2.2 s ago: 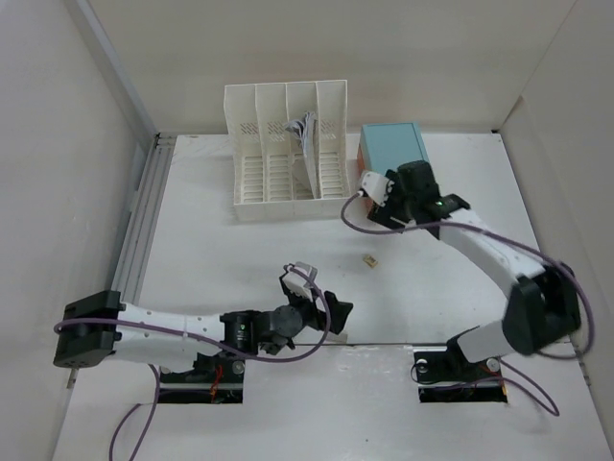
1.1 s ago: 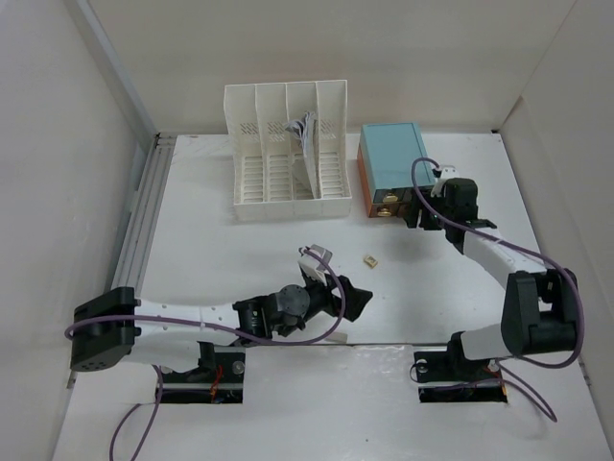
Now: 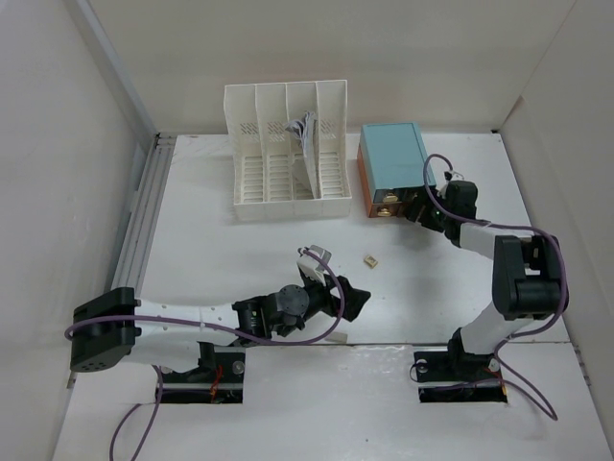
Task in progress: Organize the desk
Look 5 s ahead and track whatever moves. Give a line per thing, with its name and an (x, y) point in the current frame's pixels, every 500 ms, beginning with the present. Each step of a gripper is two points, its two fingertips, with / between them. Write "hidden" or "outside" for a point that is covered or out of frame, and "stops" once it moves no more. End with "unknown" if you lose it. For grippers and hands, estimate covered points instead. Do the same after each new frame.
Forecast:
clear drawer with gold handle: (412, 207) (412, 207) (412, 211) (414, 220) (416, 228) stops
robot's left gripper: (341, 278)/(370, 292) (340, 277)/(369, 291) (338, 275)/(367, 289) (337, 271)/(365, 285) (335, 272)/(363, 286) (333, 275)/(362, 288) (327, 283)/(332, 287) (319, 294)/(336, 305) (317, 298)/(335, 310) stops
robot's right gripper: (404, 211)/(421, 218) (405, 211)/(416, 216) (407, 212)/(417, 216) (409, 230)/(419, 233) (405, 241)/(422, 243) (398, 243)/(417, 239) (354, 219)/(360, 209) (357, 252)/(366, 236) (365, 261)/(374, 245) (368, 268)/(373, 259) (376, 248)/(379, 244)

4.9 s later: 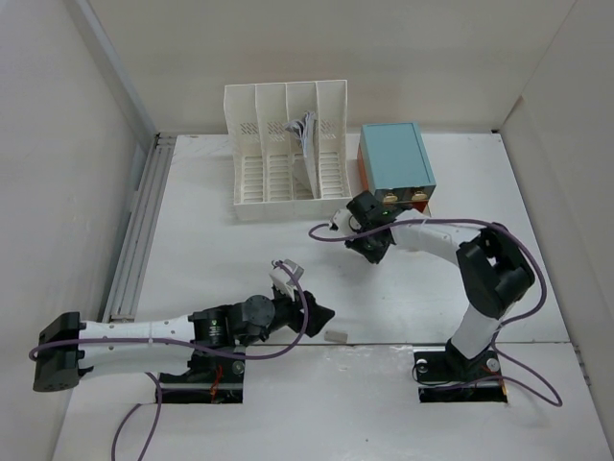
robot's left gripper: (316, 299)/(333, 311) (314, 303)/(332, 316) (316, 302)/(335, 317) (318, 314)/(333, 326) (324, 330)/(347, 344) (322, 330)/(346, 343) (331, 332)/(355, 343) (327, 334)/(345, 343) (333, 337)/(341, 341) (339, 331)/(345, 334) (391, 263)/(397, 265)
robot's right gripper: (372, 259)/(375, 254) (404, 216)/(408, 212) (409, 222)/(425, 208) (376, 250)/(379, 228) (375, 252)/(379, 231) (384, 243)/(389, 222) (383, 243)/(388, 222) (386, 243)/(391, 222) (387, 243)/(391, 221) (400, 229)/(409, 208) (453, 188)/(486, 173)

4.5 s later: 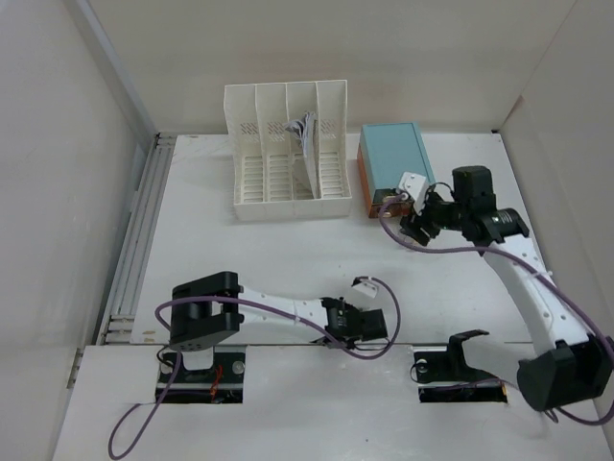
clear drawer with gold handle: (416, 229) (416, 229) (416, 229) (416, 229) (416, 229) (416, 229) (416, 229) (416, 229) hidden hidden (412, 207)
robot's left gripper: (339, 331)/(345, 334) (391, 263)/(397, 265) (409, 233)/(415, 236) (410, 223)/(416, 226) (408, 219)/(413, 222) (412, 216)/(414, 217) (392, 229)/(393, 230) (327, 246)/(356, 257) (316, 247)/(344, 256) (308, 253)/(336, 261) (306, 255)/(334, 264)
robot's right gripper: (400, 229)/(409, 208) (453, 188)/(486, 173) (466, 185)/(502, 174) (471, 185)/(507, 175) (471, 186)/(506, 176) (468, 187)/(503, 177) (469, 190)/(469, 190) (424, 231)/(424, 231) (417, 249)/(417, 249) (419, 207)/(419, 207) (422, 203)/(422, 203)

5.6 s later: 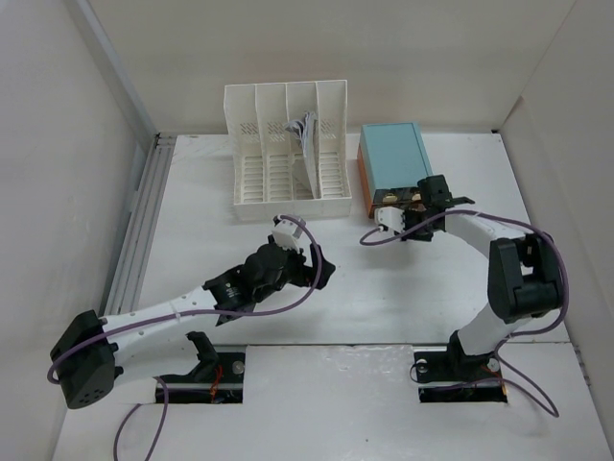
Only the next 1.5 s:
robot's right gripper: (409, 234)/(409, 234) (412, 214)/(412, 214) (400, 222)/(404, 191) (421, 178)/(458, 152)

